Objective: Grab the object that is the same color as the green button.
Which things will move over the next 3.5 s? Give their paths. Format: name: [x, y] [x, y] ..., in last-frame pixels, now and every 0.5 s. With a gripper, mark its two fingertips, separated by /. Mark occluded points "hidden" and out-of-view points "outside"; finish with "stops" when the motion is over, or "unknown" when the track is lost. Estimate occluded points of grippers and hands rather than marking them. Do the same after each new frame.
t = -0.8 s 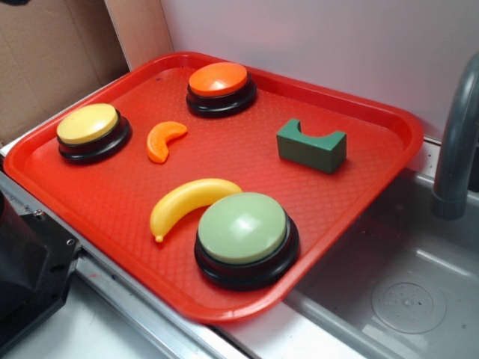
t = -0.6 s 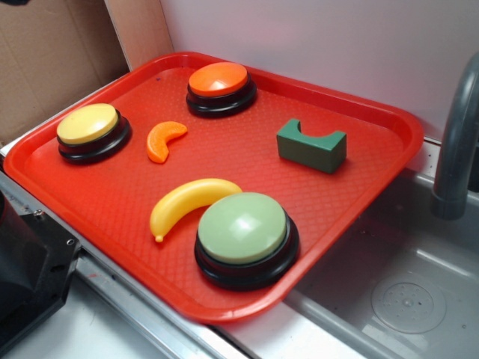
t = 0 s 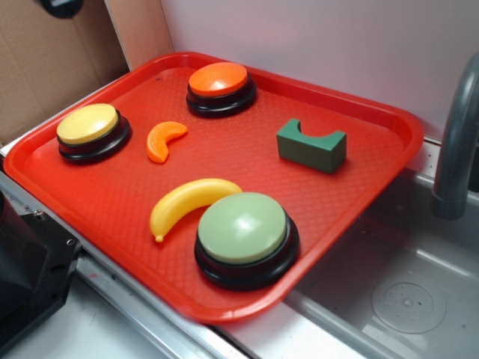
green arch block: [311, 147] [311, 147] [311, 147] [311, 147] [311, 146] [295, 132] [219, 66] [159, 13]
robot's right gripper: outside/[74, 10] outside/[186, 27] [283, 38]/[263, 84] [316, 99]/[286, 139] [319, 130]/[289, 165] [310, 142]/[296, 164] [261, 109]/[261, 126] [133, 0]/[148, 14]

